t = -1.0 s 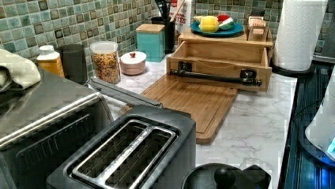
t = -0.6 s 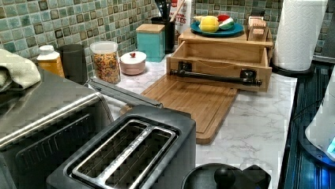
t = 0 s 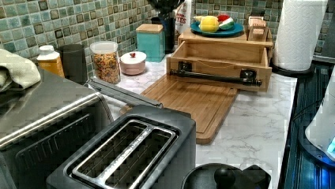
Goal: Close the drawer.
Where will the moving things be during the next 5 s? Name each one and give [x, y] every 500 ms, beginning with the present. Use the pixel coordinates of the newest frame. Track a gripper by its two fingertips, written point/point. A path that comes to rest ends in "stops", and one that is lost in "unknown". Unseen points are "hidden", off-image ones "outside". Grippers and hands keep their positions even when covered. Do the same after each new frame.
wooden drawer with black handle: [220, 65] [220, 65] [220, 65] [220, 65] [220, 65] [221, 63] [221, 62] [222, 61] [223, 56] [224, 52] [225, 51]
black robot gripper: [171, 36]/[168, 35] [182, 58]/[179, 57] [191, 75]/[188, 74] [199, 81]/[195, 80] [206, 88]/[203, 87] [208, 87]/[204, 86] [209, 86]/[206, 85] [211, 86]/[207, 85] [213, 77]/[210, 76] [215, 68]/[213, 67] [215, 67]/[212, 66]

